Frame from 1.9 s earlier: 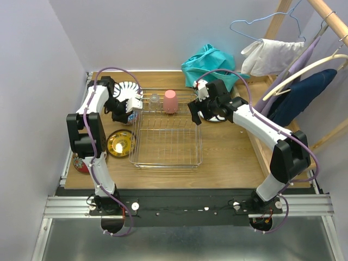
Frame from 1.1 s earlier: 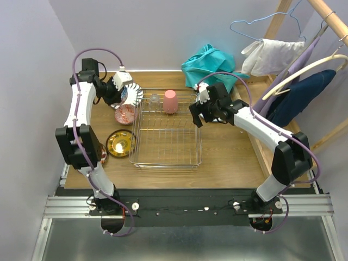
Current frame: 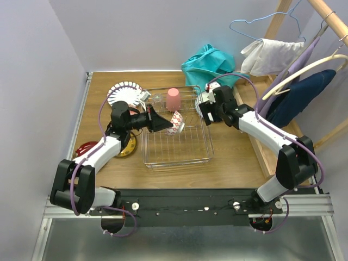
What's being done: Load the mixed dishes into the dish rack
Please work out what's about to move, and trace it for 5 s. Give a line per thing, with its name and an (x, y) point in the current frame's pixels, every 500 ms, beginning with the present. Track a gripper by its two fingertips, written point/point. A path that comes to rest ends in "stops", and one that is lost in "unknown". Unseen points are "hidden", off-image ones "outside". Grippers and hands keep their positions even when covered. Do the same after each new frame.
red diamond-patterned bowl with blue interior: (176, 123) (181, 126) (186, 133) (188, 131) (186, 131) (182, 133) (191, 132) stops
robot's left gripper: (173, 123)/(173, 123) (180, 123)/(180, 123) (186, 129)/(186, 129) (187, 125)/(187, 125) (186, 123)/(186, 123) (173, 124)/(176, 122) (169, 127)/(173, 125) (161, 109)/(167, 111) (128, 106)/(136, 107) (123, 112)/(131, 111) (125, 111)/(132, 109)
robot's right gripper: (207, 118)/(223, 111) (204, 110)/(220, 105) (204, 115)/(220, 110) (204, 116)/(220, 110) (204, 117)/(220, 112) (202, 117)/(217, 111) (201, 118)/(216, 112) (187, 121)/(199, 113) (175, 137)/(185, 132) (179, 136)/(182, 135) (184, 136)/(184, 136)

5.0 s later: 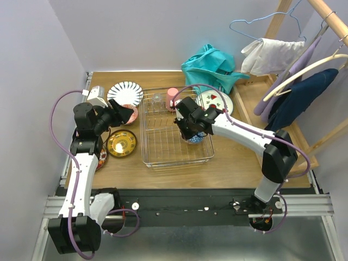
red diamond-patterned bowl with blue interior: (192, 133) (171, 132) (158, 123) (157, 131) (162, 137) (165, 137) (168, 132) (175, 136) stops
robot's left gripper: (125, 111)/(132, 109) (125, 106)/(133, 105) (126, 110)/(134, 109) (126, 113)/(134, 112) (128, 114)/(135, 113) (138, 120)/(145, 120) (138, 119)/(143, 119) (140, 117)/(145, 117) (136, 87)/(145, 90) (131, 111)/(137, 116) (130, 119)/(135, 123)
robot's right gripper: (184, 136)/(184, 136) (169, 135)/(169, 135) (158, 123)/(158, 123) (159, 130)/(159, 130) (165, 134)/(165, 134) (169, 135)/(169, 135) (175, 128)/(176, 129) (186, 137)/(190, 137) (186, 130)/(191, 129) (184, 120)/(189, 116) (183, 120)/(188, 116)

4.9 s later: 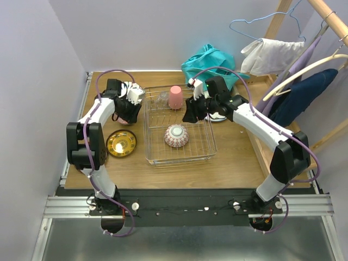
red diamond-patterned bowl with blue interior: (176, 135) (176, 135) (176, 135) (177, 135) (187, 135) (195, 136) (195, 136) (196, 136) stops
blue zigzag bowl with red interior: (126, 114) (126, 114) (123, 114) (120, 100) (130, 90) (158, 102) (174, 120) (182, 132) (184, 132) (183, 132) (179, 133)
robot's left gripper: (130, 117)/(136, 121) (129, 121)/(133, 124) (130, 120)/(130, 120) (129, 103)/(129, 103) (140, 94)/(140, 94) (155, 103)/(155, 103) (172, 117)/(172, 117) (180, 129)/(180, 129) (182, 128)/(182, 128) (182, 126)/(182, 126) (177, 127)/(177, 127)
robot's right gripper: (183, 120)/(188, 116) (179, 122)/(183, 118) (173, 127)/(176, 122) (169, 137)/(171, 132) (172, 135)/(176, 130) (186, 132)/(189, 127) (184, 108)/(189, 102) (189, 102)/(195, 96) (189, 104)/(196, 97) stops

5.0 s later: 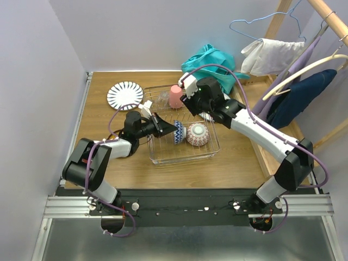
blue zigzag bowl with red interior: (179, 133) (174, 135) (167, 138) (163, 140) (163, 140) (166, 142) (177, 147) stops
robot's left gripper: (177, 127)/(177, 127) (166, 128)/(168, 126) (162, 124)/(165, 123) (143, 102)/(146, 102) (134, 119)/(134, 119) (131, 121)/(131, 121) (133, 121)/(133, 121) (134, 114)/(136, 114) (122, 110)/(129, 112) (113, 115)/(120, 117) (116, 123)/(123, 126)
robot's right gripper: (188, 105)/(194, 99) (185, 107)/(192, 100) (184, 115)/(190, 108) (178, 130)/(181, 125) (161, 130)/(161, 130) (168, 137)/(168, 137) (182, 143)/(182, 143) (167, 95)/(170, 91) (177, 88)/(183, 84) (178, 90)/(185, 84) (185, 103)/(193, 97)

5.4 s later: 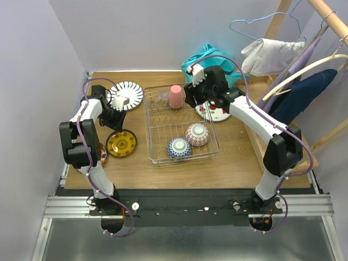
white plate with dark radial stripes: (125, 96) (125, 96) (125, 96) (133, 97) (126, 104) (120, 110) (120, 113) (121, 114) (122, 114) (122, 100) (152, 60)
robot's left gripper: (114, 128)/(121, 131) (106, 110)/(115, 109) (113, 108)/(119, 104) (117, 105)/(117, 105) (108, 107)/(108, 107) (102, 104)/(102, 104) (108, 99)/(108, 99) (112, 102)/(112, 102) (113, 97)/(113, 97) (89, 62)/(104, 73) (75, 52)/(96, 59)
robot's right gripper: (185, 101)/(193, 95) (186, 102)/(194, 95) (186, 104)/(194, 98) (186, 105)/(194, 98) (182, 104)/(190, 97) (160, 98)/(164, 91) (139, 106)/(141, 95) (133, 107)/(135, 96) (126, 105)/(126, 105) (127, 97)/(127, 96) (154, 49)/(156, 48)

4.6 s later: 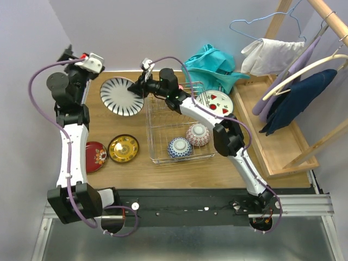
red diamond-patterned bowl with blue interior: (198, 135) (198, 135) (198, 135) (198, 135) (198, 135) (198, 135) (198, 136) (196, 137) (183, 140) (177, 140) (176, 140)
blue zigzag bowl with red interior: (179, 148) (179, 148) (179, 148) (179, 148) (179, 148) (179, 148) (179, 148) (176, 148) (161, 149) (155, 151) (154, 151)
white plate with dark radial stripes: (122, 96) (163, 47) hidden (198, 97) (200, 100) (200, 102) (201, 103) (200, 104) (190, 107) (184, 108) (183, 108)
wire dish rack: (181, 123) (181, 123) (181, 123) (181, 123) (181, 123) (181, 123) (181, 123) (178, 123) (166, 124) (159, 125) (158, 125)
pink cup: (177, 96) (177, 96) (177, 96) (177, 96) (177, 96) (177, 96) (178, 96) (177, 96) (170, 98) (162, 98) (162, 98)
clear drinking glass: (164, 98) (164, 98) (164, 98) (164, 98) (164, 98) (164, 98) (164, 98) (164, 98) (156, 99) (149, 99) (148, 99)
robot's left gripper: (72, 45)/(92, 55) (89, 62)/(107, 69) (114, 88)/(128, 92) (132, 107)/(143, 108) (135, 108)/(146, 109) (142, 114)/(152, 115) (147, 113)/(153, 113) (146, 110)/(146, 110) (135, 109)/(135, 109) (126, 111)/(126, 111) (127, 111)/(127, 111)
robot's right gripper: (128, 88)/(128, 87) (172, 44)/(174, 44) (196, 89)/(197, 89) (200, 87)/(201, 86) (204, 88)/(205, 88) (201, 94)/(202, 94) (201, 90)/(213, 87) (205, 92)/(221, 87) (209, 110)/(225, 108) (217, 116)/(218, 116) (211, 117)/(211, 117)

